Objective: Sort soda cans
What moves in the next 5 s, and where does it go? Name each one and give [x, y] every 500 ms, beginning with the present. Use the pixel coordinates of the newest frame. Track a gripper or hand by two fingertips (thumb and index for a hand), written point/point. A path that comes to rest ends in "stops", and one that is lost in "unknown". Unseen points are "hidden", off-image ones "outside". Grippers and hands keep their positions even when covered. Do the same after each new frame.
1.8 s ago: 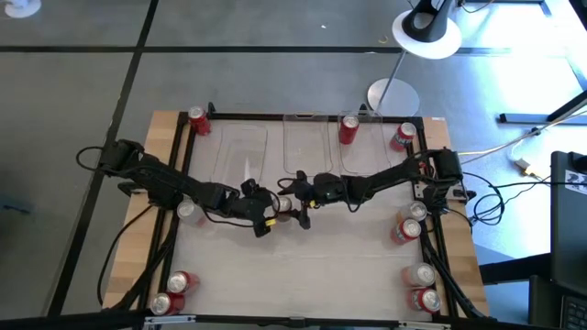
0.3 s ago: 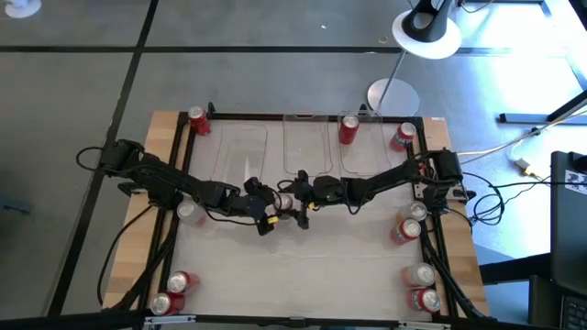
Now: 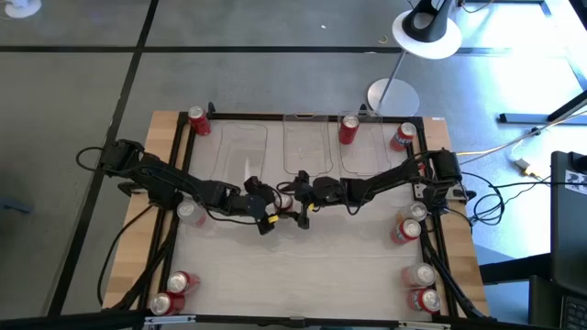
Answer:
red soda can: [284, 206] [284, 205] [286, 204] [322, 172] [350, 148] [358, 142] [351, 145] stops
robot's left gripper: [275, 193]/[282, 212] [274, 193]/[281, 212] [273, 193]/[280, 212] [264, 189]/[271, 208] [264, 183]/[272, 202] [264, 183]/[273, 201] [264, 183]/[273, 201] [263, 183]/[272, 201] [256, 180]/[265, 198] [232, 147]/[247, 162] [200, 107]/[221, 112]
robot's right gripper: [279, 214]/[280, 192] [277, 212]/[280, 189] [280, 206]/[282, 190] [308, 182]/[312, 164] [346, 137]/[359, 126] [351, 135]/[365, 127] [345, 139]/[358, 133] [337, 143]/[354, 134] [338, 135]/[352, 125] [332, 128]/[345, 116] [321, 134]/[332, 121]

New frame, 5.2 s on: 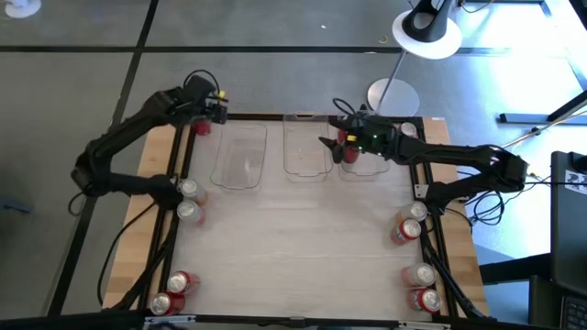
robot's left gripper: [195, 107]/[215, 111] [191, 107]/[211, 110] [188, 105]/[208, 108] [191, 111]/[210, 115] [192, 115]/[210, 121] [197, 118]/[216, 124] [196, 117]/[214, 122] [193, 113]/[212, 118] [187, 102]/[207, 105] [187, 111]/[205, 116] [188, 114]/[206, 121]
robot's right gripper: [319, 137]/[329, 123] [317, 139]/[326, 125] [315, 146]/[322, 131] [312, 156]/[318, 138] stops

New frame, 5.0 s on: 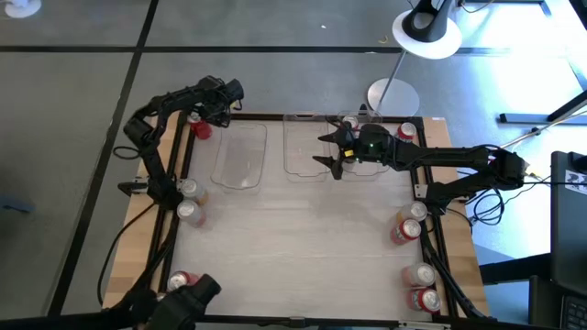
robot's left gripper: [188, 114]/[206, 121] [191, 117]/[209, 125] [193, 119]/[210, 128] [199, 122]/[216, 132] [193, 118]/[211, 126] [187, 108]/[205, 116] [184, 114]/[198, 124] [188, 117]/[201, 127] [189, 109]/[202, 120] [190, 105]/[204, 118] [189, 101]/[203, 118]

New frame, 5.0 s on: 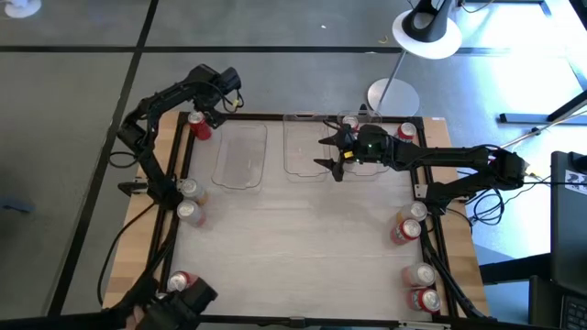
hand on the left: [157, 318]/[138, 305] [156, 317]/[134, 303] [158, 314]/[137, 299] [160, 312]/[139, 295] [161, 309]/[142, 292] [163, 307]/[145, 289] [163, 306]/[147, 289] [164, 307]/[148, 291] [166, 308]/[150, 293] [165, 308]/[148, 292] [158, 310]/[135, 294]
robot's left gripper: [189, 101]/[203, 118] [192, 103]/[207, 120] [191, 108]/[206, 125] [192, 110]/[203, 127] [194, 113]/[202, 130] [197, 114]/[205, 131] [200, 115]/[208, 131] [200, 118]/[206, 129] [202, 122]/[205, 127] [202, 120]/[206, 127] [195, 107]/[206, 123]

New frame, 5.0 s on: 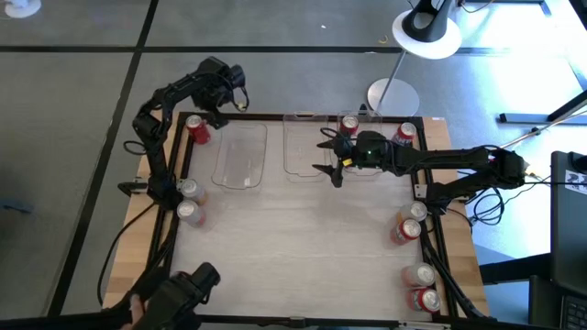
hand on the left: [158, 310]/[135, 294] [155, 306]/[133, 295] [156, 303]/[139, 292] [159, 304]/[143, 292] [167, 309]/[152, 297] [169, 307]/[154, 295] [167, 304]/[152, 293] outside [134, 328]/[114, 315] [140, 324]/[119, 310] [149, 317]/[127, 303]
robot's left gripper: [195, 107]/[206, 123] [191, 112]/[200, 128] [192, 114]/[198, 131] [196, 119]/[200, 132] [200, 123]/[203, 134] [205, 122]/[208, 133] [203, 117]/[207, 128] [197, 95]/[206, 106] [188, 91]/[205, 109] [191, 100]/[204, 118] [191, 107]/[205, 123]

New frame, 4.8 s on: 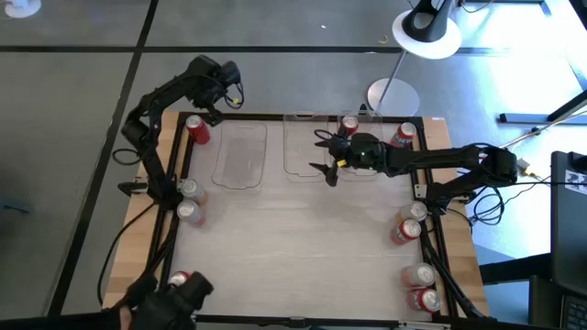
robot's left gripper: [188, 101]/[202, 118] [192, 109]/[205, 125] [215, 109]/[230, 125] [217, 140]/[232, 158] [216, 178]/[230, 196] [203, 240]/[216, 261] [166, 295]/[183, 315] [157, 296]/[173, 317] [157, 295]/[171, 317] [158, 294]/[170, 317] [162, 292]/[172, 315]
robot's right gripper: [309, 163]/[315, 145] [309, 164]/[315, 145] [315, 162]/[321, 143] [316, 164]/[321, 145] [315, 173]/[319, 153] [315, 188]/[316, 167] [315, 193]/[316, 172] [313, 192]/[315, 170] stops

